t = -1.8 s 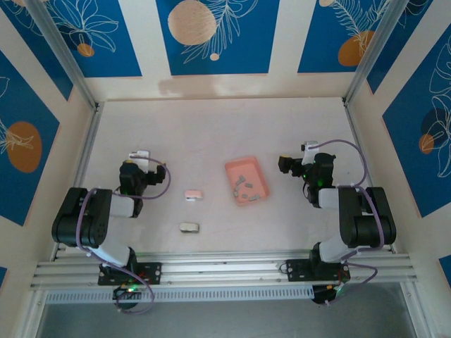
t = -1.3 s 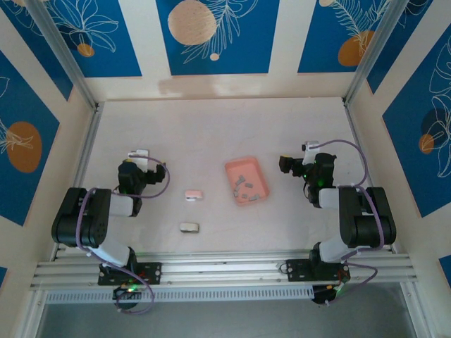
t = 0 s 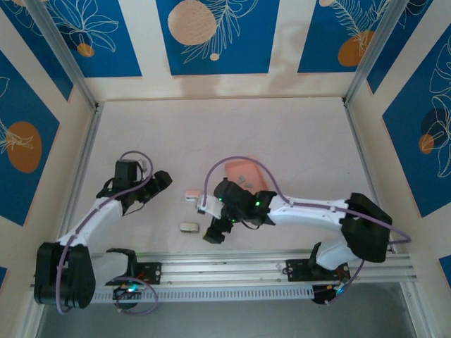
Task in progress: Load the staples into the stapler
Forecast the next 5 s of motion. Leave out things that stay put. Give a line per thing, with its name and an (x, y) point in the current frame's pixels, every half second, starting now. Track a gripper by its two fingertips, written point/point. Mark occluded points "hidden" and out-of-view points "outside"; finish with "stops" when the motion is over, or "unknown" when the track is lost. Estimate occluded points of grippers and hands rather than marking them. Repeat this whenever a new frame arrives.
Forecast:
grey stapler: (190, 227) (190, 227) (190, 227) (190, 227) (190, 227) (190, 227) hidden (202, 196) (217, 181) (221, 175) (224, 174)
robot's left gripper: (157, 190)/(170, 180) (158, 190)/(170, 178) (159, 189)/(170, 178) (161, 189)/(171, 179) (173, 180)/(182, 172) (168, 187)/(178, 177) (168, 186)/(177, 177) (169, 185)/(178, 176) (196, 177)/(202, 171) (211, 172)/(215, 169) (214, 173)/(217, 170)
robot's right gripper: (205, 234)/(212, 210) (187, 232)/(188, 212) (183, 232)/(184, 217) (183, 226)/(183, 219) (198, 203)/(201, 193) (186, 231)/(186, 216) (182, 233)/(182, 222) (189, 221)/(190, 217) (215, 177)/(217, 173) (217, 174)/(219, 171) (218, 169)/(221, 166)

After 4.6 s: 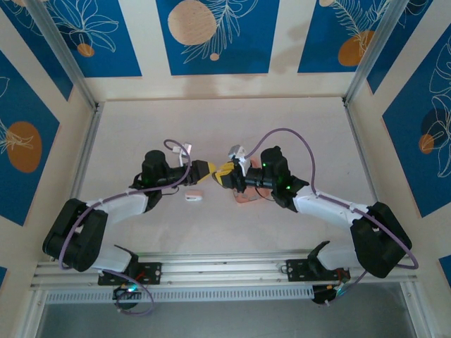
grey stapler: (221, 175) (225, 174) (230, 170) (233, 170) (231, 173) (229, 171) (227, 166) (223, 166) (216, 175) (211, 182) (213, 183)
robot's left gripper: (212, 172)/(215, 168) (213, 174)/(217, 172) (215, 181)/(220, 180) (208, 167)/(213, 181) (224, 168)/(226, 183) (234, 171)/(234, 183) (234, 171)/(235, 176) (221, 168)/(225, 169) (209, 179)/(214, 178) (210, 183)/(215, 182) (210, 184)/(217, 183)
robot's right gripper: (217, 174)/(219, 170) (220, 167)/(222, 163) (223, 155)/(226, 151) (227, 160)/(228, 156) (223, 162)/(224, 159) (220, 163)/(220, 159) (220, 162)/(221, 158) (237, 153)/(253, 150) (246, 166)/(263, 166) stops

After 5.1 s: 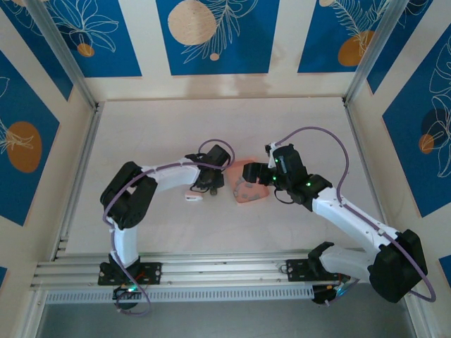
pink stapler: (194, 195) (194, 195) (194, 195) (194, 195) (194, 195) (196, 194) (202, 193) (207, 191) (214, 185) (222, 177) (225, 177)
robot's left gripper: (210, 184)/(217, 183) (211, 184)/(219, 184) (201, 169)/(215, 168) (169, 178)/(181, 173) (160, 184)/(169, 177) (158, 184)/(167, 176) (158, 184)/(167, 177) (168, 170)/(174, 166) (201, 174)/(206, 173) (210, 178)/(215, 177) (211, 179)/(216, 178)
robot's right gripper: (246, 169)/(263, 170) (245, 170)/(262, 170) (231, 177)/(247, 172) (198, 198)/(204, 182) (192, 200)/(193, 183) (189, 198)/(189, 184) (189, 199)/(189, 193) (198, 181)/(199, 176) (216, 183)/(218, 179) (218, 178)/(220, 174) (222, 172)/(224, 168)

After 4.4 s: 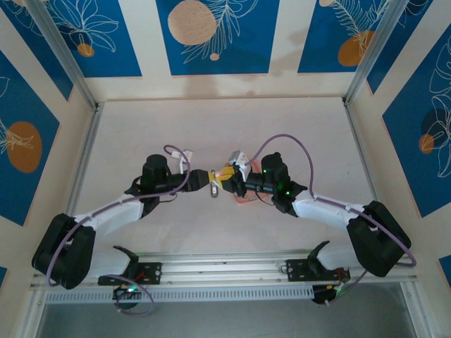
pink stapler: (221, 177) (225, 177) (228, 176) (230, 177) (227, 181) (227, 180) (227, 177) (218, 168) (197, 188) stops
robot's left gripper: (209, 178)/(214, 177) (211, 178)/(216, 177) (211, 183)/(218, 183) (212, 174)/(217, 189) (223, 178)/(224, 194) (232, 178)/(231, 191) (235, 181)/(234, 187) (218, 171)/(221, 174) (198, 190)/(203, 190) (200, 185)/(205, 185) (194, 189)/(200, 188)
robot's right gripper: (217, 178)/(219, 174) (221, 174)/(223, 170) (223, 166)/(225, 162) (226, 170)/(227, 165) (224, 174)/(224, 170) (222, 175)/(223, 170) (222, 174)/(222, 170) (232, 168)/(239, 157) (234, 171)/(244, 165) stops

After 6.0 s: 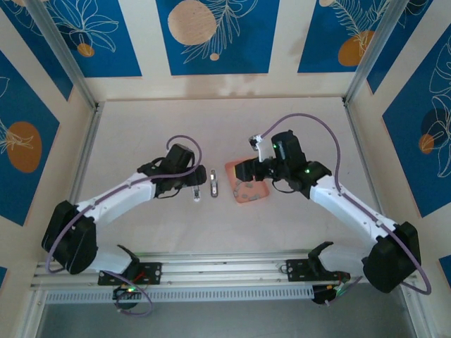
robot's left gripper: (182, 178)/(201, 175) (177, 188)/(197, 186) (176, 195)/(194, 189) (176, 195)/(193, 188) (176, 195)/(193, 188) (177, 196)/(194, 189) (177, 196)/(194, 189) (178, 196)/(194, 189) (178, 196)/(194, 189) (185, 192)/(200, 186) (215, 187)/(230, 184)
robot's right gripper: (234, 169)/(244, 165) (239, 173)/(249, 172) (242, 182)/(249, 176) (245, 187)/(252, 179) (245, 186)/(251, 178) (246, 184)/(250, 179) (246, 185)/(251, 180) (248, 186)/(253, 183) (247, 185)/(251, 183) (250, 182)/(253, 181) (263, 176)/(266, 176)

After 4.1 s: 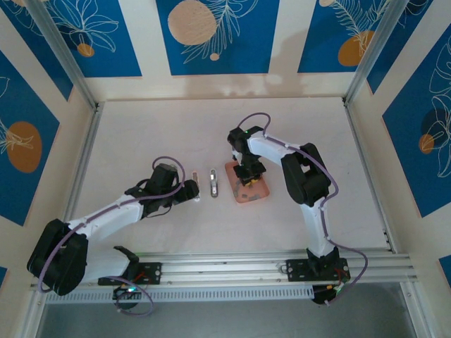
pink tray of staples: (247, 181) (247, 181) (247, 181) (254, 179) (259, 177) stops
robot's left gripper: (178, 196)/(195, 189) (193, 188)/(208, 183) (222, 187)/(236, 185) (238, 189)/(252, 187) (243, 183)/(257, 182) (199, 172)/(214, 170) (169, 180)/(187, 179) (165, 182)/(183, 181) stops
robot's right gripper: (247, 185)/(251, 183) (252, 173)/(255, 173) (264, 176)/(267, 176) (267, 177)/(269, 177) (268, 180)/(271, 180) (242, 183)/(245, 182) (215, 188)/(218, 188) stops

